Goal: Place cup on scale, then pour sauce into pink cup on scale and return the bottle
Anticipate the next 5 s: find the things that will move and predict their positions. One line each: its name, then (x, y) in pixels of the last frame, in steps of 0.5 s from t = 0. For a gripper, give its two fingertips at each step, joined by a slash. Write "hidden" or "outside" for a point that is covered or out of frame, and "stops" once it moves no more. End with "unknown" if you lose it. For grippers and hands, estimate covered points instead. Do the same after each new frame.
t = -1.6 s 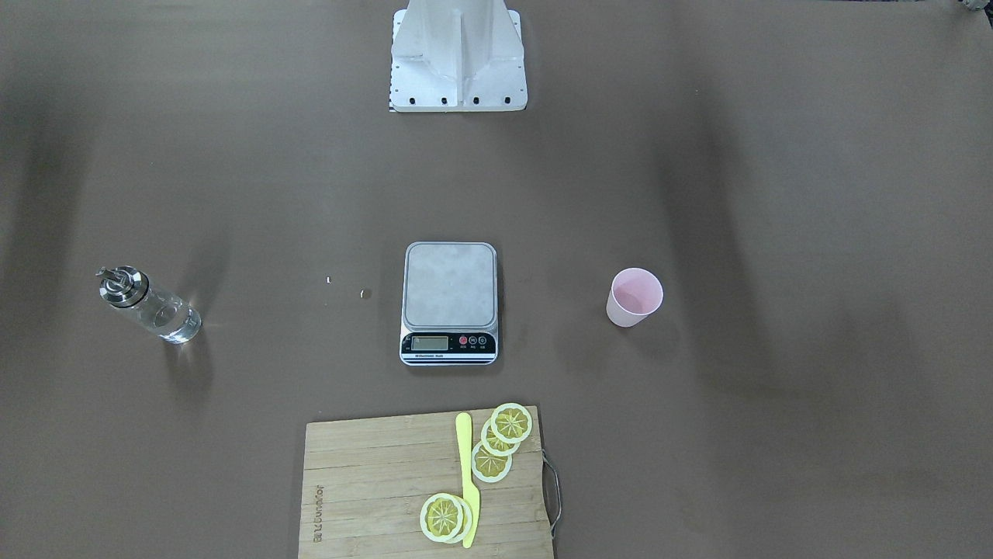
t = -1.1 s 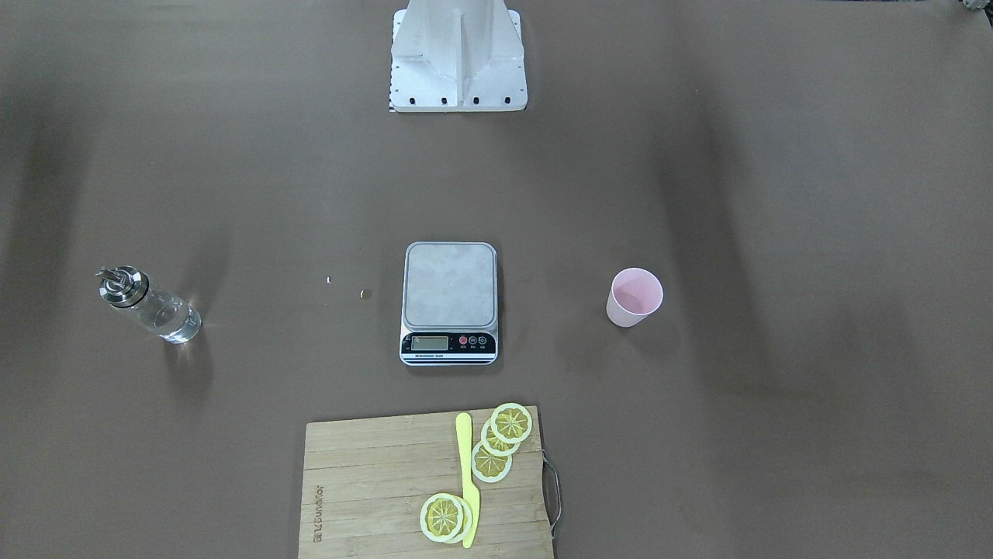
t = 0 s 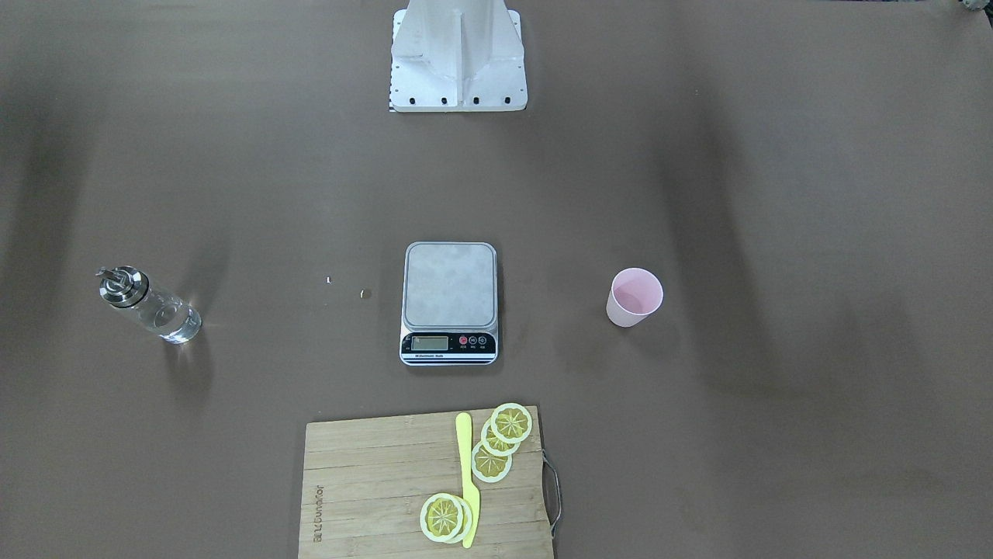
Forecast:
robot's left gripper: outside outside outside outside outside outside outside outside (947, 238)/(896, 255) (833, 255)/(783, 273) (732, 269)/(686, 288)

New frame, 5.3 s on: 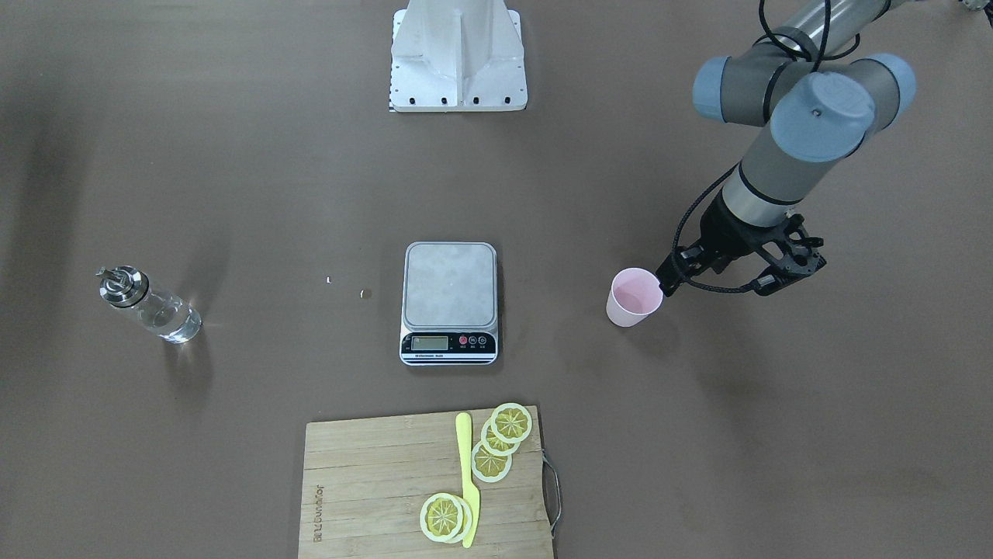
pink plastic cup: (633, 297) (633, 297) (633, 297) (631, 296) (629, 295) (627, 291) (628, 285) (614, 281) (546, 287) (491, 287) (468, 271)
robot's left gripper: (708, 270)/(661, 290) (689, 272)/(643, 290) (687, 278)/(645, 296) (668, 279)/(635, 292) (649, 276)/(632, 282) (650, 278)/(642, 281) (648, 272)/(646, 273) (622, 264)/(620, 264) (560, 270)/(558, 271) (506, 267)/(505, 268) (477, 245)/(476, 247)

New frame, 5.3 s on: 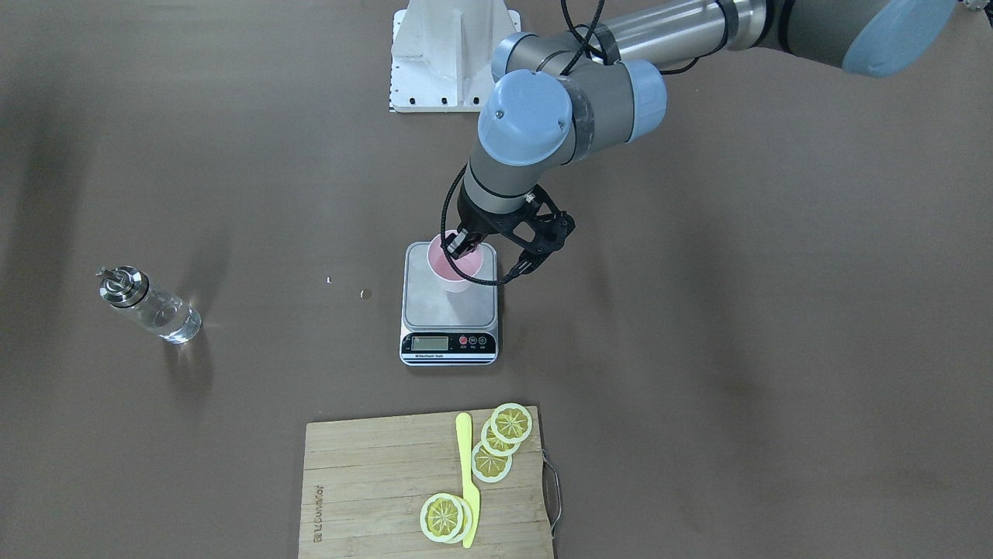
robot's left gripper: (473, 242)/(472, 243) (471, 239)/(470, 241) (475, 241)/(462, 253) (490, 233)/(455, 264) (514, 205)/(472, 237) (546, 187)/(498, 215) (628, 218)/(577, 240) (643, 222)/(592, 244) (649, 225)/(599, 247) stops
robot's right gripper: outside outside outside outside outside outside outside outside (35, 159)/outside (112, 154)/(42, 160) (158, 158)/(90, 159)

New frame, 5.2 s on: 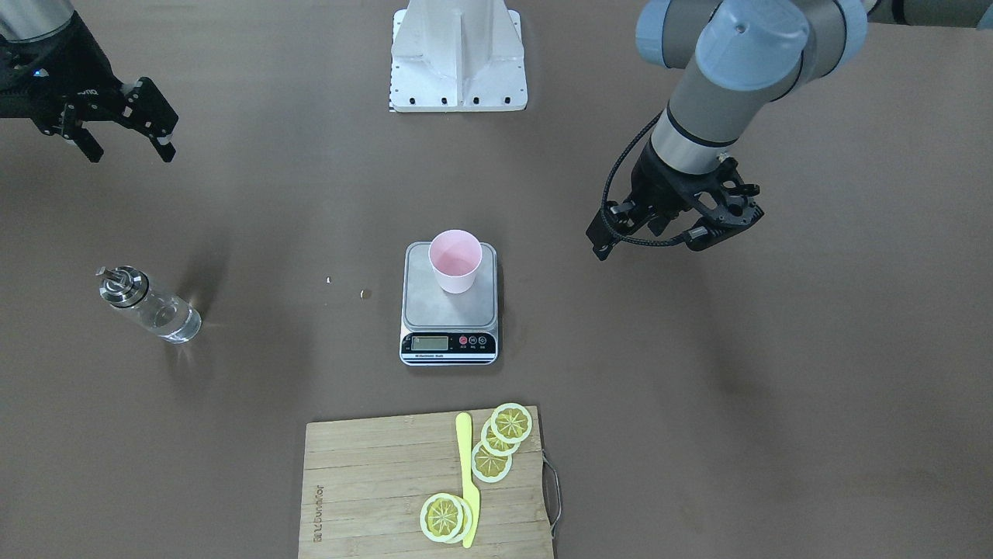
robot's right gripper: (170, 159)/(103, 159) (178, 168)/(111, 165) (167, 175)/(97, 171) (156, 178)/(87, 181) (179, 186)/(113, 192) (193, 191)/(128, 200) (199, 198)/(139, 212) (171, 227)/(107, 243) (169, 230)/(104, 243) (173, 239)/(109, 252) (182, 254)/(121, 269)

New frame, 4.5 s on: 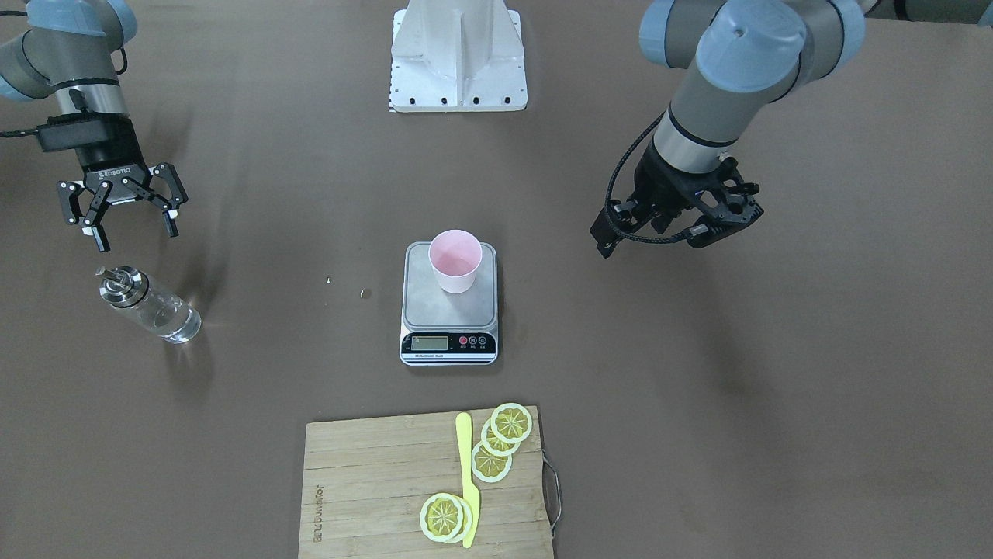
robot's right gripper: (173, 238)/(109, 251) (182, 254)/(121, 268) (180, 269)/(117, 282) (179, 282)/(116, 295) (183, 286)/(120, 299) (190, 303)/(128, 316) (189, 308)/(128, 321) (190, 312)/(134, 324) (181, 319)/(135, 330) (172, 321)/(125, 333) (164, 319)/(114, 333)

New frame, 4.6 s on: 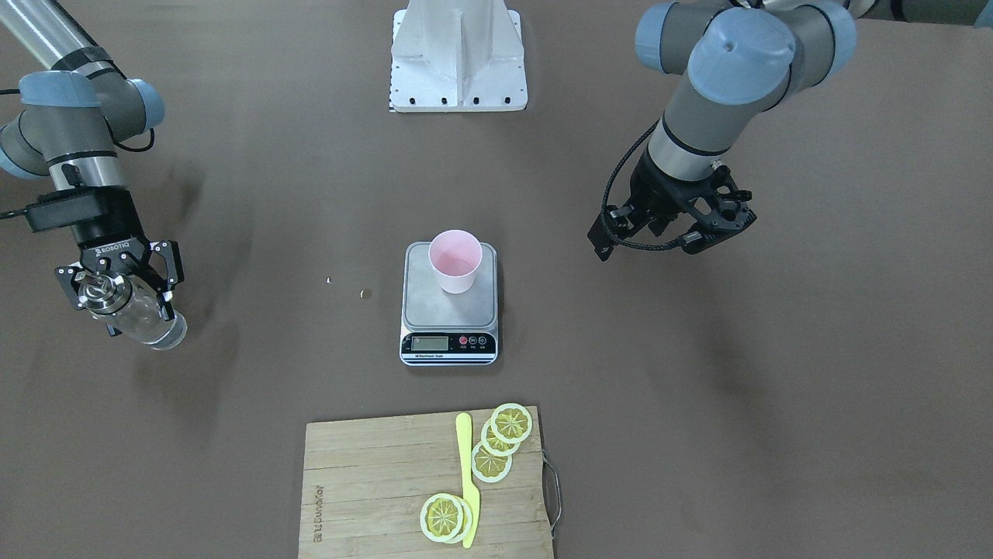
clear glass bottle with metal spout: (132, 311) (140, 301) (148, 291) (158, 281) (226, 238) (252, 231) (274, 227) (304, 225) (304, 234) (303, 243) (301, 253)
robot's left gripper: (653, 232)/(603, 253) (654, 231)/(604, 253) (655, 231)/(606, 253) (657, 232)/(607, 253) (664, 232)/(616, 255) (664, 233)/(616, 256) (664, 233)/(616, 256) (668, 234)/(621, 257) stops
robot's right gripper: (168, 321)/(121, 334) (166, 317)/(116, 330) (171, 310)/(115, 319) (201, 297)/(144, 299) (255, 258)/(202, 263) (293, 247)/(240, 255) (297, 250)/(247, 259) (327, 247)/(280, 257) (346, 244)/(300, 256) (325, 258)/(283, 269) (315, 269)/(277, 276)

